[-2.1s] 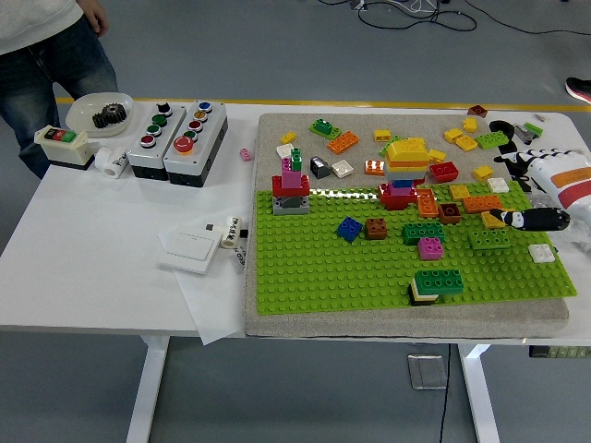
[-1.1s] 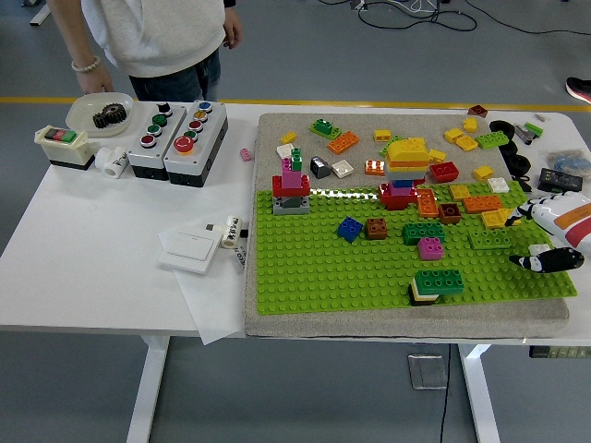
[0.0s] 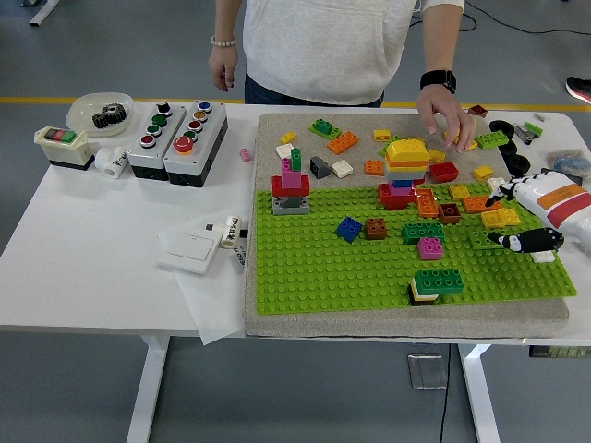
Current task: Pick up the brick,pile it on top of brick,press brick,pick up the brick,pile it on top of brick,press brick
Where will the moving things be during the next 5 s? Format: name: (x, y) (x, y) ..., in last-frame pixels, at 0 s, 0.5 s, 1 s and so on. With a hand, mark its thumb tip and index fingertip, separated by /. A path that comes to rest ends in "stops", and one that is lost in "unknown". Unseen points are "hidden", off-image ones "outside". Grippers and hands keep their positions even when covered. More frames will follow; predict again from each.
pink square brick: (430, 248) (430, 248) (430, 248) (430, 248) (436, 248) (464, 248) (480, 250) stops
lime green flat brick: (489, 239) (489, 239) (489, 239) (487, 236) (486, 234) (484, 233) (482, 230) (481, 215) (476, 198) (470, 191) (470, 191)
white and black robot hand: (488, 236)/(486, 205) (485, 229)/(486, 197) (500, 230)/(500, 198) (501, 238)/(501, 207) (501, 243)/(501, 212) (502, 239)/(503, 208) (506, 237)/(508, 206) (500, 247)/(500, 216) (484, 254)/(483, 224) (479, 264)/(477, 235) (478, 267)/(477, 239)
human hand on the left: (231, 86)/(225, 90) (248, 58)/(240, 63) (255, 54)/(248, 59) (257, 56)/(250, 60) (258, 55)/(252, 60) (256, 53)/(250, 57) (254, 55)/(249, 59) (253, 59)/(248, 63) (251, 65)/(245, 70) (247, 73)/(242, 78) (242, 74)/(237, 79)
human hand on the right: (431, 131)/(448, 146) (464, 220)/(517, 225) (466, 234)/(513, 231) (464, 209)/(506, 215) (431, 195)/(445, 217) (432, 214)/(458, 238) (439, 218)/(461, 241) (446, 203)/(471, 225) (443, 186)/(477, 207) (439, 173)/(464, 187) (436, 174)/(464, 187)

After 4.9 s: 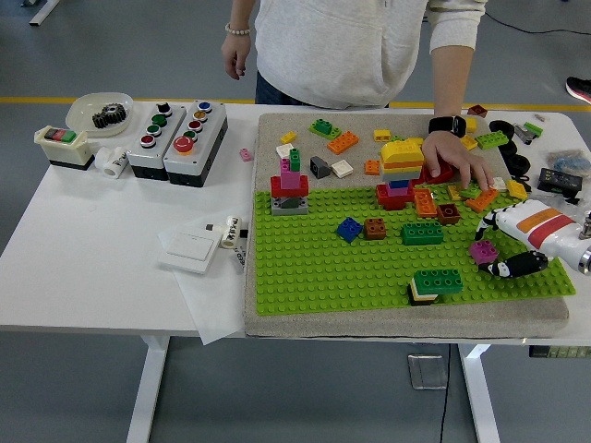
pink square brick: (483, 252) (483, 252) (486, 253) (482, 243) (466, 252) (449, 268) (445, 273) stops
lime green flat brick: (470, 191) (470, 191) (470, 191) (460, 179) (469, 193) (476, 207) stops
white and black robot hand: (478, 267)/(477, 239) (478, 267)/(477, 241) (479, 263)/(480, 241) (477, 253)/(477, 230) (461, 264)/(458, 239) (445, 281)/(441, 255) (441, 287)/(437, 261) stops
human hand on the right: (435, 175)/(464, 187) (440, 170)/(464, 187) (441, 169)/(464, 186) (445, 170)/(462, 178) (471, 189)/(490, 194) (493, 202)/(521, 212) (464, 138)/(483, 144) outside outside outside outside

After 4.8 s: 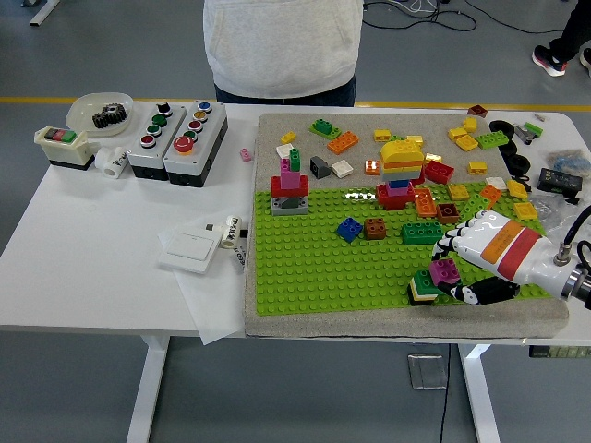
white and black robot hand: (439, 285)/(434, 259) (439, 287)/(434, 261) (440, 286)/(436, 260) (440, 286)/(437, 260) (445, 292)/(435, 260) (448, 291)/(429, 251) (449, 298)/(426, 232) (445, 311)/(426, 243) (441, 321)/(428, 268) (442, 322)/(432, 278) (440, 294)/(439, 261)
human hand on the left: outside outside outside outside (270, 152)/(257, 175) (273, 188)/(255, 207) (270, 192)/(254, 208) stops
human hand on the right: outside outside outside (417, 68)/(425, 67) (458, 170)/(493, 187) (458, 176)/(493, 189) stops

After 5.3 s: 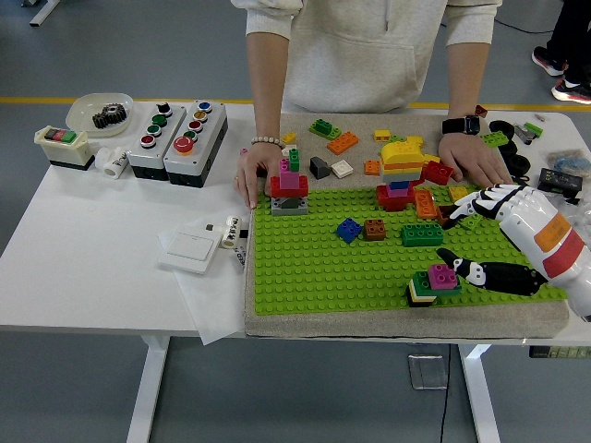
white and black robot hand: (438, 251)/(443, 227) (442, 201)/(465, 209) (431, 188)/(451, 244) (403, 219)/(430, 273) (395, 242)/(425, 289) (402, 241)/(431, 288) (404, 241)/(433, 289) (403, 243)/(432, 291) (403, 244)/(431, 292) (404, 238)/(431, 287) (421, 212)/(447, 263)
human hand on the left: (269, 194)/(254, 208) (269, 194)/(254, 208) (269, 194)/(254, 208) (269, 194)/(254, 208) (269, 194)/(254, 208) (269, 194)/(254, 208) (269, 194)/(254, 208) (269, 194)/(254, 208) (268, 192)/(254, 207) (233, 44)/(242, 67) outside
human hand on the right: (458, 179)/(494, 192) (458, 179)/(494, 192) (458, 179)/(494, 192) (458, 179)/(494, 192) (458, 179)/(494, 192) (458, 179)/(494, 192) (458, 179)/(494, 192) (458, 179)/(494, 192) (454, 176)/(493, 191) (436, 126)/(447, 138) (250, 77)/(258, 78)

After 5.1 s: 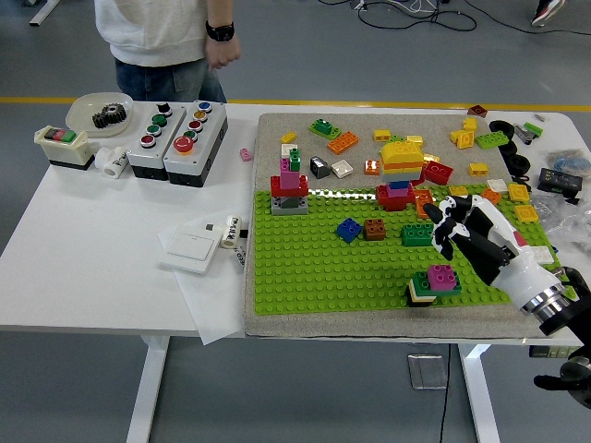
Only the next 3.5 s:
white and black robot hand: (425, 207)/(450, 258) (490, 150)/(499, 202) (527, 113)/(541, 100) (541, 109)/(554, 97) (551, 108)/(563, 96) (557, 106)/(570, 93) stops

